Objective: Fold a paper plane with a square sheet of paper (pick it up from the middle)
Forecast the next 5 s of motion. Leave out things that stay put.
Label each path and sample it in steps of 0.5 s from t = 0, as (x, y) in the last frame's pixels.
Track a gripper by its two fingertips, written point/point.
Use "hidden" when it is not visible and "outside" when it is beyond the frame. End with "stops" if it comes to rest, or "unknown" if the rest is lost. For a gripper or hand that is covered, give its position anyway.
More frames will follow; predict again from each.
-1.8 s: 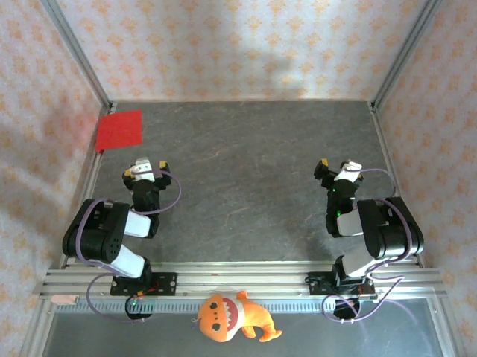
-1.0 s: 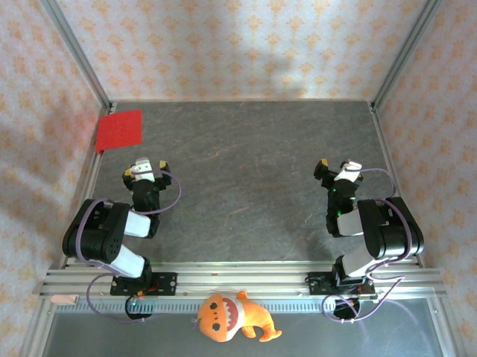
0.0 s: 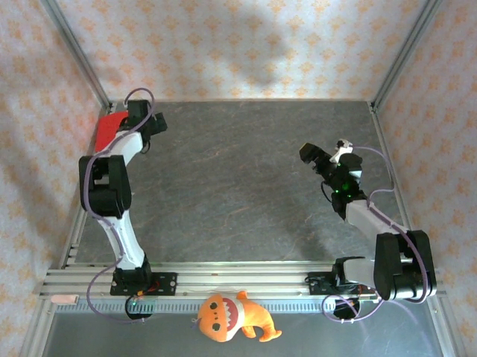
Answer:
red square paper: (119, 130) (127, 135) (134, 141) (142, 146) (162, 156) (183, 167) (204, 178) (220, 195) (221, 196) (223, 194) (227, 195)
robot's left gripper: (134, 129)/(157, 121) (133, 132)/(155, 124) (134, 136)/(155, 129) (157, 153)/(178, 144) (201, 179)/(222, 169) (197, 164)/(219, 156) (210, 181)/(231, 172) (226, 196)/(248, 188) (216, 190)/(240, 187) (219, 196)/(242, 190) (222, 189)/(247, 185)
robot's right gripper: (304, 146)/(321, 156) (297, 152)/(311, 164) (293, 154)/(306, 166) (295, 157)/(308, 169) (299, 164)/(312, 176) (296, 165)/(308, 177) (299, 166)/(313, 179) (302, 164)/(314, 178) (287, 173)/(298, 185) (290, 176)/(303, 189) (286, 177)/(300, 189)

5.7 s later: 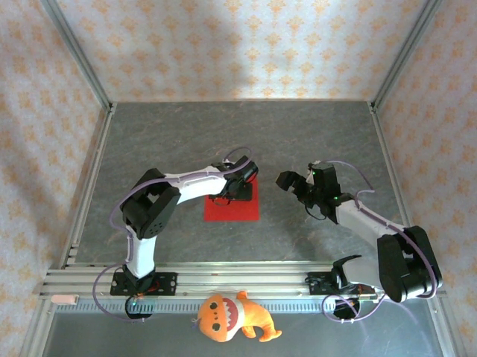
red square paper: (232, 196) (232, 196) (232, 196) (232, 196) (232, 196) (232, 196) (232, 196) (240, 195) (260, 195) (265, 197) (258, 199)
robot's left gripper: (218, 193)/(243, 194) (218, 194)/(243, 195) (218, 194)/(243, 194) (219, 193)/(245, 193) (219, 196)/(244, 196) (220, 196)/(243, 196) (220, 196)/(243, 196) (231, 196)/(242, 195) (259, 191)/(266, 189) (260, 196)/(265, 193) (252, 199)/(259, 196)
robot's right gripper: (278, 181)/(296, 192) (279, 182)/(296, 193) (279, 182)/(297, 193) (279, 182)/(297, 193) (279, 183)/(297, 194) (279, 184)/(297, 195) (280, 183)/(298, 195) (287, 179)/(305, 193) (298, 174)/(314, 186) (286, 176)/(298, 186) (278, 184)/(287, 193)

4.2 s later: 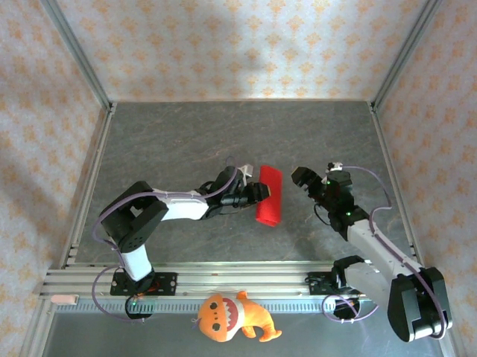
red square paper: (269, 196) (262, 198) (257, 199) (254, 200) stops
robot's left gripper: (264, 194)/(270, 192) (257, 197)/(263, 194) (250, 201)/(256, 197) (242, 200)/(254, 197) (237, 199)/(249, 197) stops
robot's right gripper: (295, 172)/(310, 184) (282, 180)/(292, 189) (274, 185)/(283, 193) (272, 187)/(281, 194) (268, 190)/(276, 196) (267, 189)/(276, 196) (267, 189)/(276, 196) (267, 189)/(276, 196) (267, 189)/(276, 196) (268, 190)/(276, 196) (260, 194)/(261, 195)

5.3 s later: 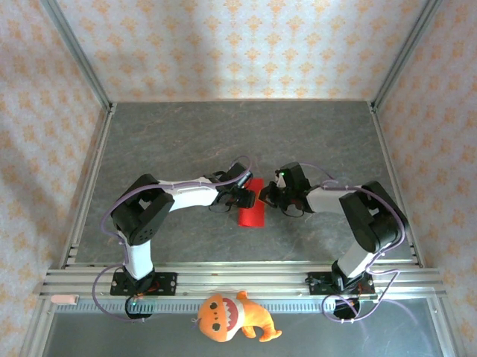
robot's right gripper: (259, 198)/(259, 198) (257, 201)/(258, 201) (256, 203)/(257, 203) (256, 202)/(257, 202) (256, 202)/(256, 202) (255, 201)/(256, 201) (274, 183)/(275, 184) (278, 187)/(279, 188) (277, 187)/(279, 188) (276, 188)/(277, 188) (272, 189)/(272, 189)

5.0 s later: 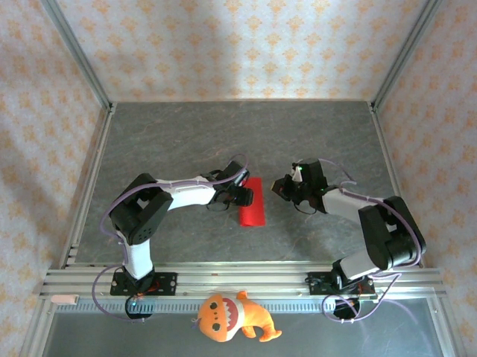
robot's right gripper: (272, 189)/(272, 189) (269, 193)/(269, 193) (262, 195)/(262, 195) (267, 195)/(267, 195) (268, 193)/(268, 193) (264, 192)/(265, 192) (259, 195)/(259, 195) (255, 197)/(255, 197) (254, 199)/(254, 199) (254, 202)/(254, 202) (260, 201)/(261, 201)

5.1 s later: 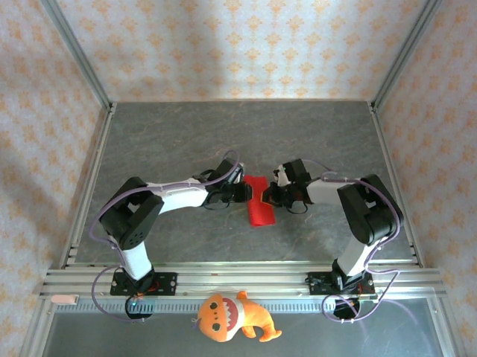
robot's left gripper: (245, 194)/(250, 194) (260, 194)/(260, 194) (251, 203)/(251, 203) (253, 196)/(253, 196) (254, 193)/(254, 193) (251, 187)/(251, 187) (251, 199)/(251, 199) (253, 194)/(253, 194) (248, 189)/(248, 189) (244, 184)/(244, 184) (251, 177)/(251, 177)

